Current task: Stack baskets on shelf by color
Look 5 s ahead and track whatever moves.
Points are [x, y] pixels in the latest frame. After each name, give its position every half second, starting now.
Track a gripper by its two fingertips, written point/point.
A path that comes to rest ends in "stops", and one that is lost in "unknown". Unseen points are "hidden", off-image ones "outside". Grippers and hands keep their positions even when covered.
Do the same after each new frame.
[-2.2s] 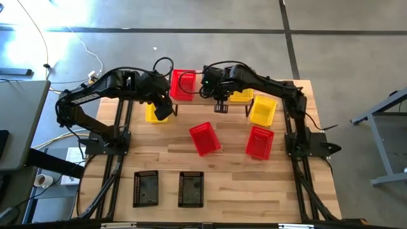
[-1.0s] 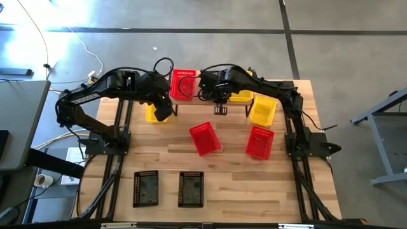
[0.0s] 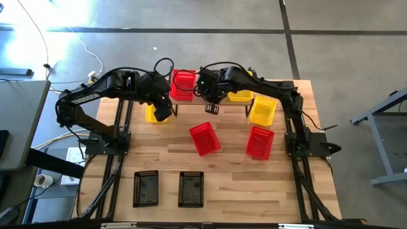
yellow plastic basket: [157, 109] [157, 109] [157, 109] [157, 109] [157, 109] [157, 109] [156, 109] [155, 115] [162, 120] [168, 126] [171, 111]
robot's left gripper: [166, 96]/[170, 102] [156, 102]/[159, 109] [154, 106]/[157, 111] [154, 116]/[158, 120] [156, 115]/[158, 121] [159, 119]/[160, 125] [160, 120]/[161, 126] [162, 128]/[162, 128] [164, 134]/[164, 134] [168, 144]/[168, 144] [173, 141]/[173, 141]
robot's right gripper: [210, 99]/[210, 97] [216, 98]/[217, 96] [221, 92]/[222, 90] [221, 92]/[221, 90] [221, 92]/[222, 90] [222, 92]/[222, 90] [222, 92]/[222, 90] [222, 93]/[222, 90] [220, 96]/[221, 95] [217, 111]/[218, 109] [211, 126]/[212, 124]

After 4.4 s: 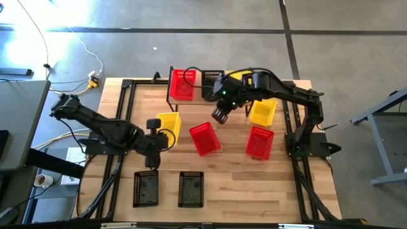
yellow plastic basket: [168, 128] [171, 114] [174, 100] [176, 89] [180, 88] [181, 87] [181, 88] [181, 88] [186, 87] [197, 83] [220, 73]
robot's left gripper: [167, 143]/[167, 143] [173, 143]/[173, 143] [173, 118]/[173, 118] [175, 105]/[175, 105] [178, 105]/[178, 105] [179, 104]/[179, 104] [180, 104]/[180, 104] [182, 107]/[181, 109] [181, 102]/[181, 110] [180, 105]/[181, 113] [179, 100]/[180, 108]
robot's right gripper: [218, 107]/[219, 105] [214, 125]/[215, 123] [203, 114]/[204, 113] [196, 90]/[202, 88] [192, 93]/[198, 90] [190, 92]/[196, 90] [192, 92]/[193, 91] [193, 90]/[194, 90] [197, 88]/[197, 88] [209, 84]/[209, 84] [232, 71]/[232, 71]

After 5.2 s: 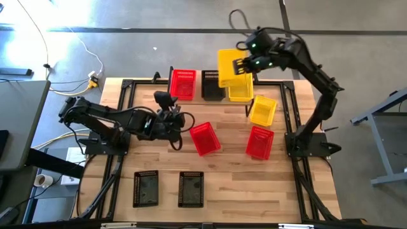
yellow plastic basket: [232, 68] [243, 67] [239, 69] [246, 79] [250, 83] [244, 81] [243, 80] [242, 80] [241, 84] stops
robot's left gripper: [178, 97]/[180, 106] [177, 95]/[180, 103] [177, 95]/[180, 103] [177, 95]/[180, 103] [178, 95]/[180, 103] [178, 95]/[180, 103] [177, 95]/[180, 103] [177, 95]/[180, 103] [177, 95]/[180, 103] [176, 96]/[179, 105] [172, 117]/[174, 127]
robot's right gripper: [243, 68]/[243, 68] [253, 70]/[253, 70] [247, 72]/[247, 72] [254, 76]/[254, 76] [259, 82]/[259, 82] [252, 82]/[252, 82] [253, 81]/[253, 81] [254, 81]/[255, 81] [251, 77]/[253, 78] [250, 82]/[252, 82] [237, 107]/[239, 105]

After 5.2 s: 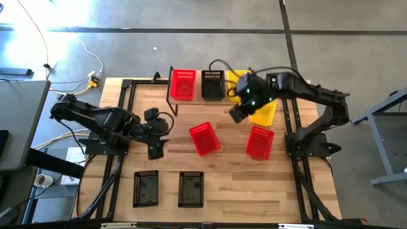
black plastic basket: [146, 189] [146, 189] [146, 189] [146, 189] [146, 189] [146, 189] [146, 188] [148, 191] [156, 181] [167, 162] [178, 143]
robot's left gripper: [168, 131]/[169, 140] [156, 153]/[156, 163] [145, 169]/[146, 179] [133, 178]/[137, 187] [127, 180]/[135, 185] [128, 183]/[137, 187] [131, 188]/[138, 190] [136, 190]/[137, 190] [146, 180]/[146, 180] [161, 157]/[161, 157] [169, 140]/[169, 140]
robot's right gripper: [231, 116]/[233, 115] [218, 140]/[220, 137] [212, 153]/[213, 150] [208, 158]/[210, 153] [207, 160]/[209, 155] [207, 161]/[209, 156] [207, 161]/[209, 156] [209, 166]/[210, 161] [207, 178]/[207, 172] [201, 182]/[199, 175] [191, 166]/[190, 159]

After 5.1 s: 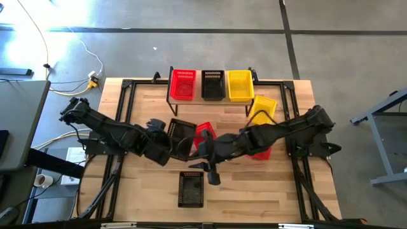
black plastic basket: [181, 139] [182, 137] [184, 136] [187, 136] [191, 137] [195, 139] [200, 143] [208, 120] [211, 101] [214, 83] [215, 79]
robot's left gripper: [170, 138]/[170, 138] [171, 133]/[171, 133] [171, 134]/[171, 134] [178, 135]/[178, 135] [177, 135]/[178, 136] [175, 134]/[180, 137] [172, 120]/[177, 125] [166, 106]/[170, 111] [165, 100]/[169, 104] [164, 96]/[168, 101] [164, 96]/[168, 100]
robot's right gripper: [190, 166]/[189, 159] [184, 161]/[183, 155] [184, 155]/[184, 149] [187, 151]/[187, 147] [188, 151]/[188, 151] [195, 155]/[195, 155] [201, 159]/[201, 159] [207, 138]/[207, 138] [218, 103]/[218, 103] [217, 93]/[217, 93] [216, 95]/[216, 95]

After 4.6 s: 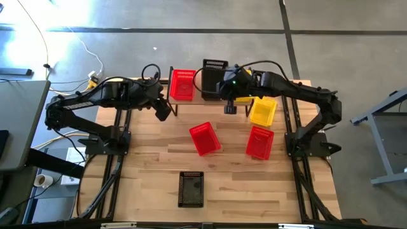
robot's left gripper: [164, 96]/[168, 100] [164, 96]/[168, 100] [164, 96]/[168, 100] [164, 96]/[168, 100] [164, 96]/[168, 100] [164, 98]/[169, 103] [176, 109]/[180, 114] [192, 125]/[194, 131] [199, 139]/[201, 145] [204, 149]/[206, 154] [205, 152]/[206, 157]
robot's right gripper: [217, 93]/[217, 93] [217, 95]/[217, 95] [216, 95]/[216, 95] [217, 93]/[217, 92] [215, 92]/[216, 87] [217, 90]/[218, 86] [220, 82]/[223, 79] [220, 82]/[223, 79] [219, 87]/[222, 83] [221, 88]/[225, 85] [223, 89]/[227, 86]

